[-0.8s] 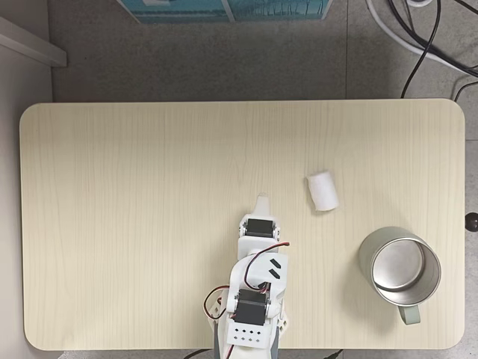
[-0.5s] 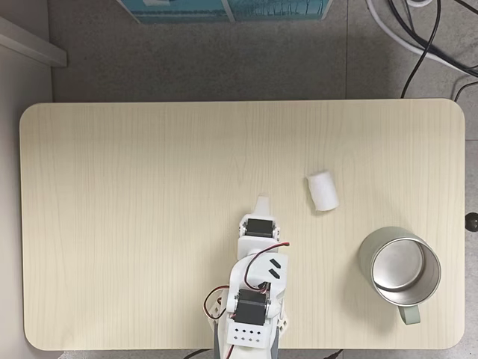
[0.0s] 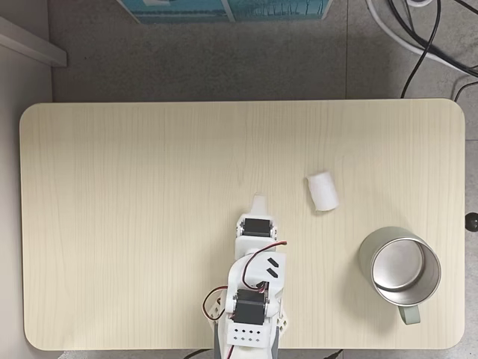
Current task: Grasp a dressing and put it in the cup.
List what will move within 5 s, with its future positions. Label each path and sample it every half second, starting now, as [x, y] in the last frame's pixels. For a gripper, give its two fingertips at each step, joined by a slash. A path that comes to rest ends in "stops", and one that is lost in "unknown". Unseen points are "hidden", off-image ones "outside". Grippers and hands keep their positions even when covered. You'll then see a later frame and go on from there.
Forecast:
white gauze roll: [323, 191] [323, 191] [323, 191] [323, 191] [323, 191] [323, 191] [323, 191] hidden [323, 194] [335, 197] [360, 227]
white robot gripper: [260, 195]/[259, 197] [265, 195]/[264, 199] [280, 193]/[273, 201] [304, 187]/[286, 203] [335, 174]/[299, 197] [345, 172]/[308, 197] [346, 178]/[311, 198] [335, 188]/[310, 198] [332, 190]/[313, 198] [344, 194]/[326, 203] [370, 227]/[351, 234]

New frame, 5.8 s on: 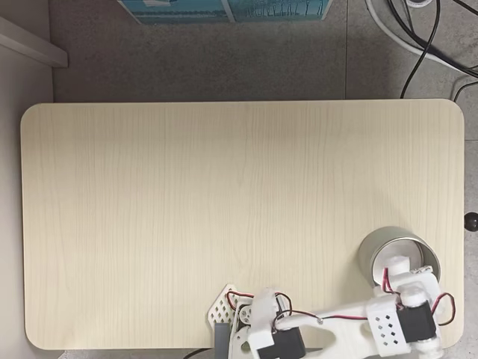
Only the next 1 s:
white gauze roll: [400, 274] [408, 273] [404, 263]
white robot gripper: [410, 279]/[391, 283] [418, 276]/[399, 282] [440, 271]/[393, 284]

